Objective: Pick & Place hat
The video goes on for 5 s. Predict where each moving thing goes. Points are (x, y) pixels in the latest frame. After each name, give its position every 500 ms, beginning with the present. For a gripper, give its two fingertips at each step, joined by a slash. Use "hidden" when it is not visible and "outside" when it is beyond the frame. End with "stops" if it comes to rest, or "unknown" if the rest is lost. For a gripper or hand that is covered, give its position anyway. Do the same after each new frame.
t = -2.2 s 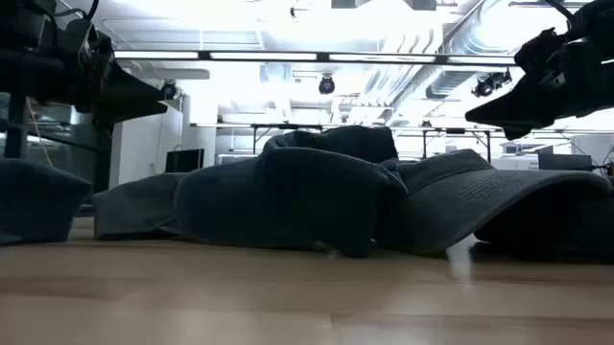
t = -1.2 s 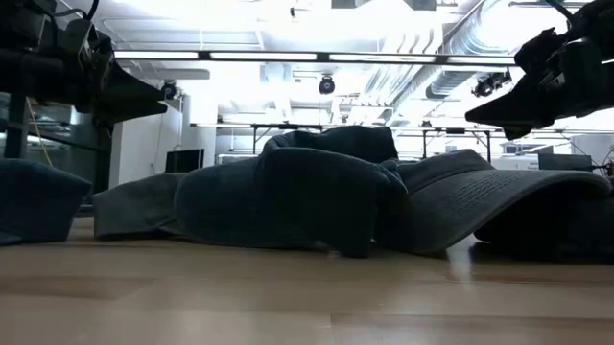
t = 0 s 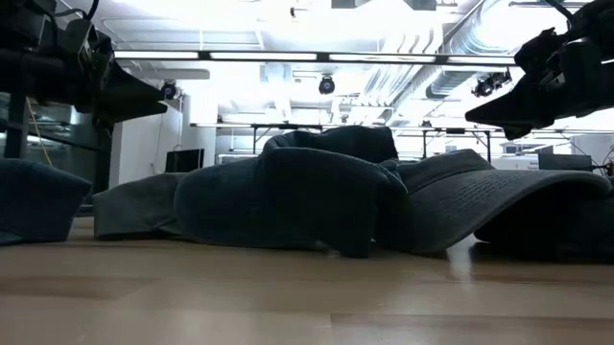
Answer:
robot's left gripper: (165, 109)/(165, 100) (165, 109)/(165, 100) (165, 109)/(165, 100) (163, 107)/(161, 97) (150, 91)/(150, 82) (118, 94)/(123, 78) (6, 99)/(30, 59) outside outside outside outside

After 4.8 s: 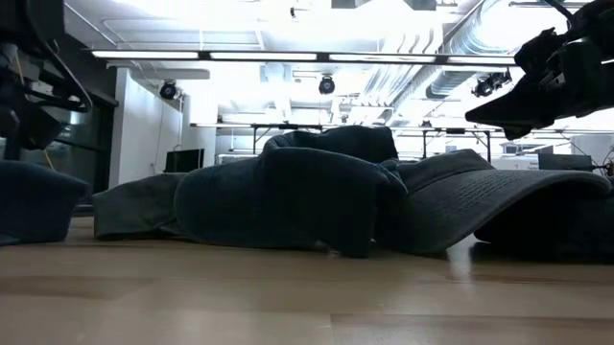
blue baseball cap: (19, 202) (10, 201) (12, 195) (18, 178) (38, 130) (94, 79) (180, 47) (203, 47) (209, 56) (232, 74) (274, 87)
robot's left gripper: outside outside outside outside outside (82, 30)/(82, 30) (161, 16)/(161, 16) (180, 13)/(180, 13) (189, 28)/(189, 28) (217, 43)/(217, 43) (252, 67)/(252, 67)

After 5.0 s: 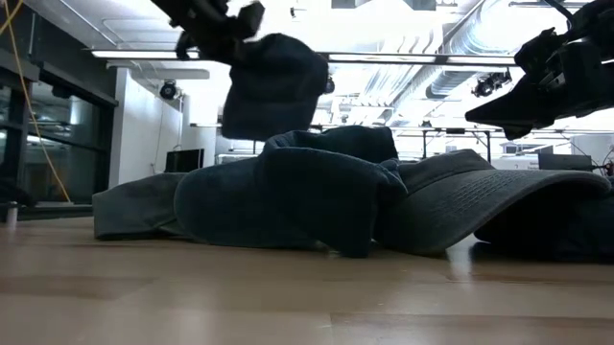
blue baseball cap: (274, 87) (282, 114) (282, 143) (277, 163) hidden hidden hidden hidden hidden hidden hidden
robot's left gripper: (252, 67)/(252, 67) (261, 91)/(261, 91) (262, 125)/(262, 125) (258, 143)/(258, 143) (259, 158)/(259, 158) (250, 162)/(263, 157) (243, 155)/(270, 148) (246, 129)/(271, 121) (266, 111)/(281, 91) (276, 89)/(266, 66) (240, 149)/(247, 121)

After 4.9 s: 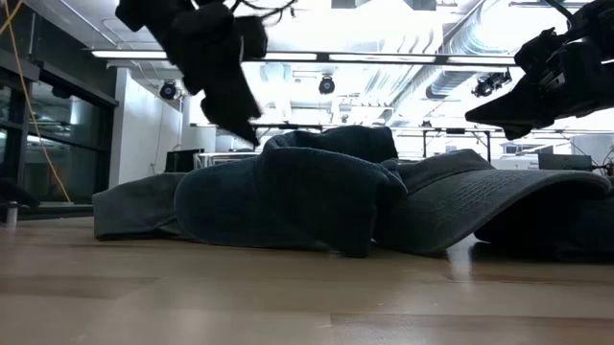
blue baseball cap: (296, 194) (296, 194) (296, 194) (296, 194) (299, 194) (302, 194) (308, 195) (289, 162) (268, 127) (270, 98) (272, 89)
robot's left gripper: (252, 141)/(254, 116) (203, 159)/(230, 122) (195, 164)/(230, 127) (191, 179)/(231, 143) (205, 176)/(241, 139) (219, 177)/(250, 142) (226, 165)/(236, 152) (231, 122)/(231, 122) (238, 56)/(238, 56) (243, 25)/(243, 25) (241, 17)/(241, 17)

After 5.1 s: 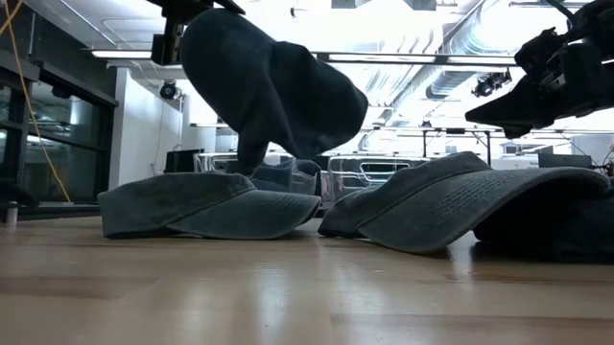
blue baseball cap: (272, 88) (287, 67) (297, 55) (302, 51) (301, 50) (304, 55) (308, 64) (330, 64) (382, 51) (401, 38) (365, 24)
robot's left gripper: (241, 16)/(241, 16) outside outside outside outside outside outside (247, 14)/outside (240, 11)/outside (242, 11)/outside (242, 25)/outside
robot's right gripper: (467, 116)/(467, 116) (459, 97)/(459, 97) (439, 65)/(435, 91) (375, 33)/(372, 77) (324, 34)/(323, 78) (325, 44)/(324, 58) (337, 57)/(337, 58) (345, 55)/(345, 56) outside outside outside

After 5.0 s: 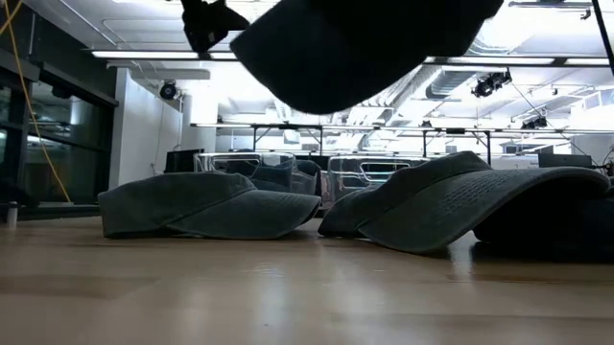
blue baseball cap: (365, 24) (367, 29) (353, 25) (338, 20) (323, 15) (312, 17) (311, 17) (313, 31) (303, 19) (284, 31) (270, 69)
robot's left gripper: (242, 25)/outside (271, 50)/(257, 4) (281, 14)/outside (287, 19)/outside (282, 5)/outside outside outside outside outside (266, 18)/(266, 18) (260, 57)/(260, 57)

